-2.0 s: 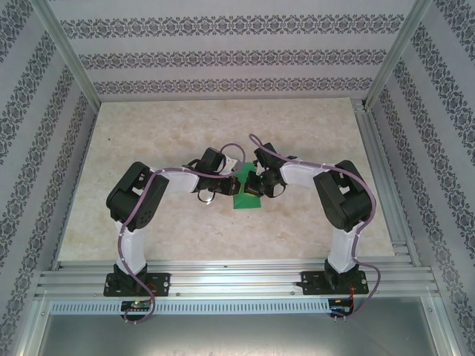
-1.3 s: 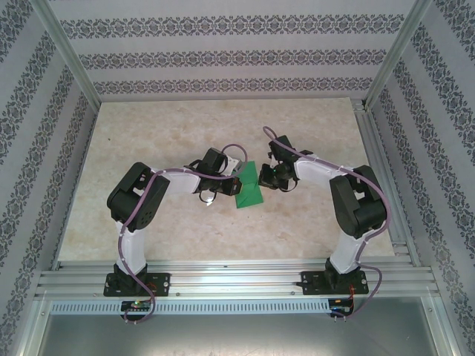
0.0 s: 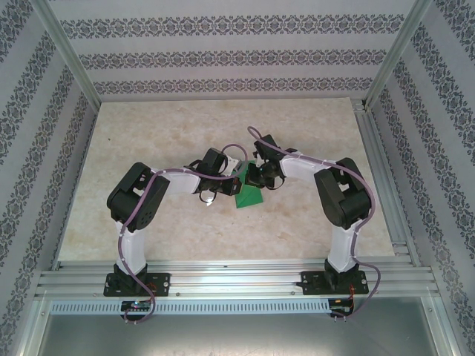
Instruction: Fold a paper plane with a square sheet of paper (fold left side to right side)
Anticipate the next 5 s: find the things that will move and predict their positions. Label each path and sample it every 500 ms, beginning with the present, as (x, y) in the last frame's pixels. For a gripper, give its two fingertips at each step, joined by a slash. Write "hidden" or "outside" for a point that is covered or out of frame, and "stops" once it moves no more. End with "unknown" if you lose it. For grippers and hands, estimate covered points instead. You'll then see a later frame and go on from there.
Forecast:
robot's left gripper: (239, 189)/(240, 189) (239, 189)/(240, 189) (239, 189)/(240, 189) (235, 189)/(236, 190) (238, 192)/(238, 193) (246, 198)/(246, 198) (244, 200)/(244, 200) (238, 206)/(239, 206) (232, 213)/(232, 213) (236, 196)/(236, 197) (244, 197)/(245, 197)
robot's right gripper: (247, 184)/(248, 184) (257, 186)/(258, 187) (250, 184)/(251, 184) (249, 187)/(250, 188) stops

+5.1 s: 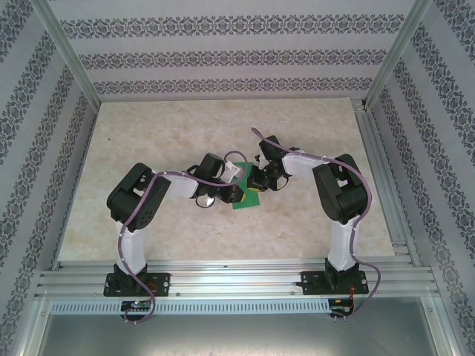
green paper sheet: (243, 185) (244, 185) (245, 185) (245, 185) (244, 185) (244, 185) (244, 185) (244, 185) (244, 183) (248, 161) (243, 155)
robot's left gripper: (244, 198)/(245, 198) (239, 209)/(239, 209) (227, 195)/(228, 195) (227, 191)/(231, 190) (234, 187)/(238, 185) (234, 189)/(235, 189) (232, 190)/(233, 190) (233, 187)/(234, 187) (230, 187)/(234, 185) (219, 170)/(227, 163) (236, 165)/(238, 159)
robot's right gripper: (249, 189)/(250, 189) (249, 189)/(250, 189) (250, 184)/(255, 186) (258, 183)/(266, 186) (257, 183)/(265, 186) (254, 184)/(263, 188) (247, 180)/(256, 185) (240, 181)/(248, 184) (245, 183)/(245, 183) (250, 161)/(250, 161) (245, 152)/(245, 152)

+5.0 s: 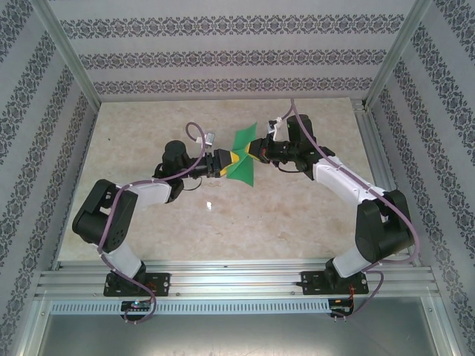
green paper sheet: (243, 155) (238, 160) (233, 165) (229, 170) (229, 177) (229, 184) stops
robot's left gripper: (236, 165)/(238, 159) (237, 162)/(237, 162) (233, 167)/(234, 166) (225, 174)/(225, 174) (235, 183)/(235, 183) (236, 188)/(246, 203) (195, 179)/(211, 177) (213, 188)/(222, 182) (219, 182)/(224, 179) (222, 178)/(223, 178) (222, 178)/(222, 178)
robot's right gripper: (245, 152)/(245, 152) (247, 152)/(248, 153) (253, 154)/(259, 159) (275, 159)/(284, 165) (299, 162)/(308, 168) (308, 166)/(317, 172) (244, 169)/(252, 172) (234, 169)/(242, 172) (236, 177)/(244, 179) (214, 201)/(227, 195) (210, 203)/(222, 195)

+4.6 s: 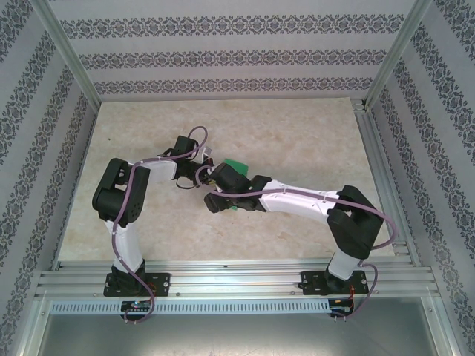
robot's left gripper: (222, 178)/(222, 178) (222, 178)/(222, 178) (222, 178)/(222, 178) (217, 176)/(223, 172) (229, 166)/(230, 166) (230, 177)/(230, 177) stops
robot's right gripper: (210, 202)/(224, 194) (211, 203)/(221, 195) (219, 194)/(220, 194) (226, 202)/(226, 202) (226, 203)/(226, 203) (228, 200)/(228, 200) (235, 193)/(235, 193) (234, 195)/(234, 195) (236, 198)/(236, 198) (236, 197)/(236, 197) (237, 194)/(237, 194)

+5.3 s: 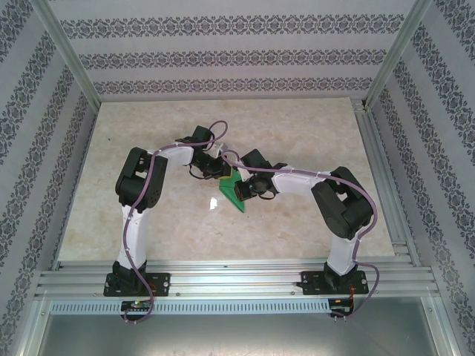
robot's left gripper: (231, 177)/(231, 177) (231, 177)/(231, 177) (231, 177)/(231, 177) (231, 177)/(231, 177) (231, 177)/(231, 177) (231, 177)/(231, 177) (219, 170)/(222, 168) (218, 190)/(218, 190) (230, 189)/(230, 189) (229, 192)/(229, 192) (228, 194)/(228, 194)

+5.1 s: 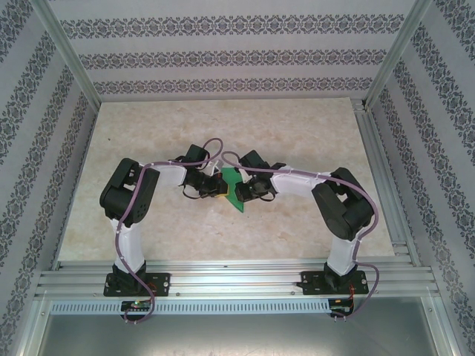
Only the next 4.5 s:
robot's left gripper: (228, 194)/(228, 194) (228, 194)/(228, 194) (228, 194)/(228, 194) (228, 194)/(228, 194) (229, 195)/(229, 195) (230, 196)/(230, 196) (230, 196)/(230, 196) (227, 192)/(229, 191) (231, 202)/(231, 202) (234, 203)/(234, 203)
robot's right gripper: (239, 196)/(242, 195) (232, 198)/(234, 198) (229, 207)/(231, 206) (230, 208)/(232, 208) (233, 213)/(234, 212) (242, 225)/(244, 224) (232, 206)/(233, 206) (235, 213)/(236, 213) stops

